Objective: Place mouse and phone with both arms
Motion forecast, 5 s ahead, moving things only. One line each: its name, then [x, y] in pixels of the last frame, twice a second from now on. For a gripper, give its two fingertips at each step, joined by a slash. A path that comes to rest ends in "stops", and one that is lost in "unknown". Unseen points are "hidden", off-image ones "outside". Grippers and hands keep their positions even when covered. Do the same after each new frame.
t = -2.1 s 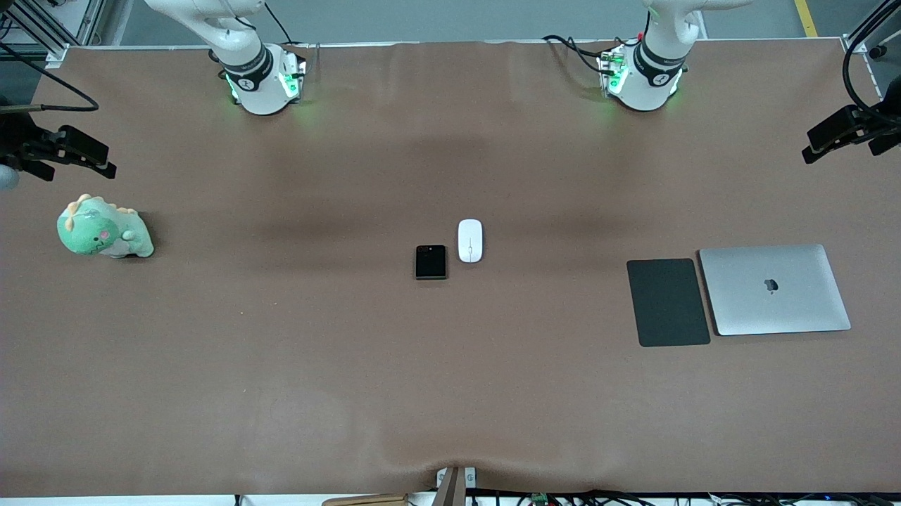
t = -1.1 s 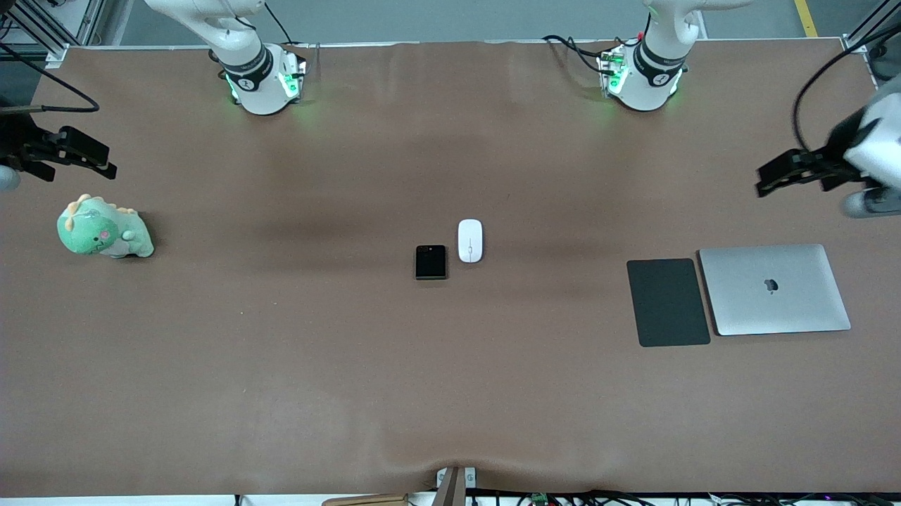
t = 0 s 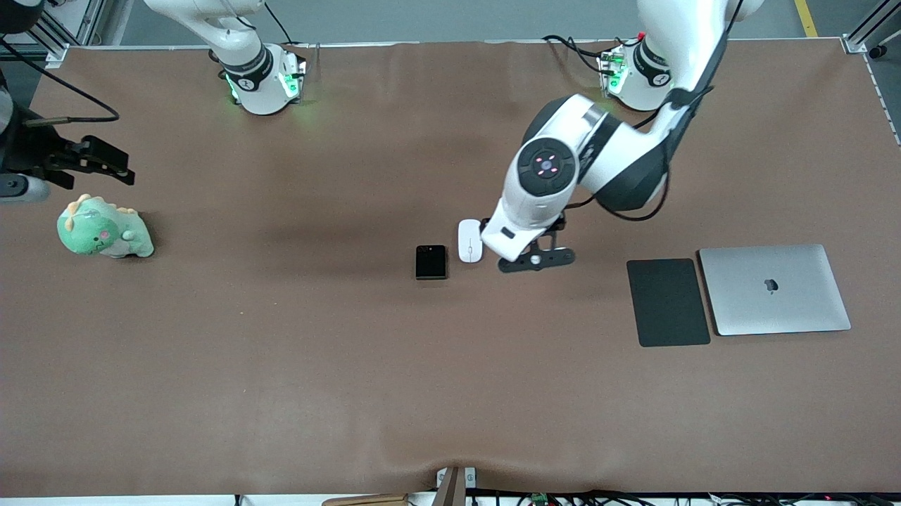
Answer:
robot's left gripper: [496, 238]/[540, 232] [462, 247]/[502, 243] [444, 247]/[482, 242] [425, 249]/[462, 241] [414, 263]/[449, 254] [414, 270]/[450, 262] [433, 259]/[469, 253] [451, 244]/[487, 239] [451, 244]/[486, 241] [456, 242]/[489, 239] [462, 245]/[485, 245]
robot's right gripper: [76, 184]/[132, 180] [129, 197]/[182, 188] [165, 213]/[214, 202] [206, 231]/[252, 218] [246, 249]/[289, 235] [264, 258]/[306, 243] stops

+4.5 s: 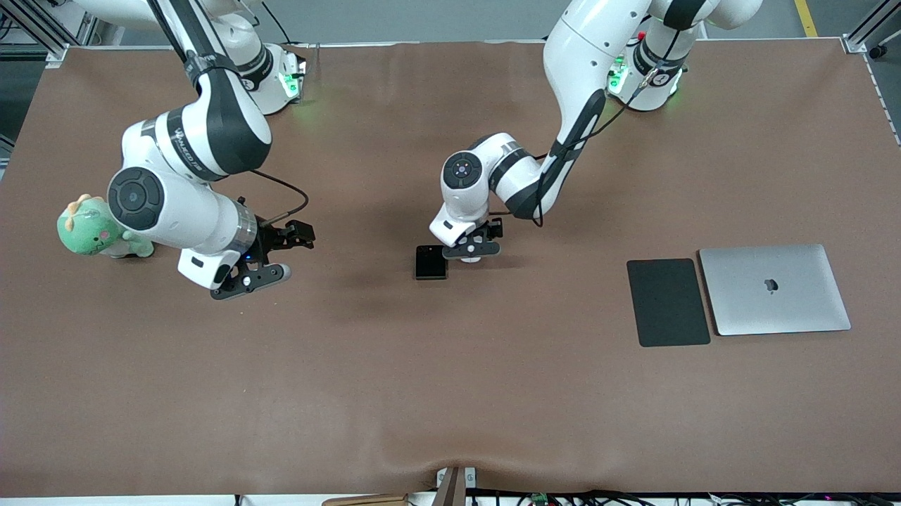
white computer mouse: [470, 240] hidden hidden [650, 278] [661, 278] [673, 283] [678, 295] [673, 301] stops
small black phone: [431, 261] [431, 261] [431, 261] [431, 261] [431, 261] [431, 261] [431, 261] [431, 261] [413, 266] [345, 279] [254, 287]
robot's left gripper: [456, 242]/[488, 240] [462, 246]/[485, 245] [517, 267]/[544, 266] [619, 289]/[646, 287] [651, 284]/[678, 280] [673, 291]/[699, 288] [667, 298]/[692, 299] [661, 301]/[685, 302] [660, 304]/[685, 305] [665, 304]/[706, 307] [741, 264]/[797, 263]
robot's right gripper: [268, 258]/[309, 244] [269, 259]/[310, 245] [303, 268]/[344, 257] [372, 263]/[412, 256] [401, 277]/[439, 271] [408, 274]/[444, 269] [413, 274]/[449, 271] [413, 274]/[447, 271] [410, 278]/[439, 279] [325, 294]/[358, 296] [243, 298]/[275, 296]

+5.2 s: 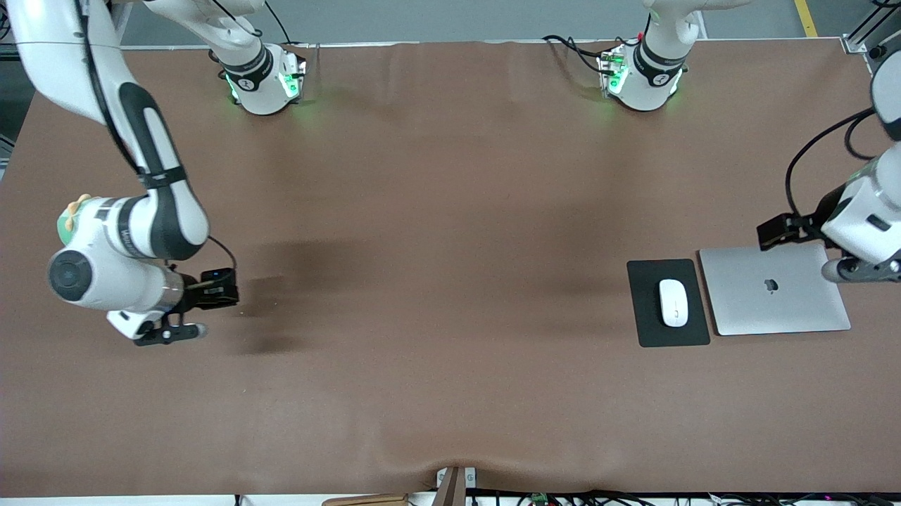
small black phone: [217, 288] [186, 284] [179, 289] [177, 278] stops
robot's left gripper: [763, 246]/[823, 243] [781, 195]/[846, 191] [770, 176]/[833, 174] [773, 150]/[837, 147] [766, 147]/[829, 144] [766, 147]/[828, 144] [766, 147]/[829, 144] [760, 145]/[821, 142] [753, 132]/[814, 129] [755, 126]/[818, 123] [763, 130]/[826, 128]
robot's right gripper: [204, 303]/[235, 297] [171, 298]/[201, 294] [163, 302]/[193, 299] [158, 283]/[187, 283] [153, 283]/[187, 283] [151, 282]/[192, 282] [111, 238]/[159, 236] [81, 200]/[133, 197] [72, 191]/[125, 185] stops

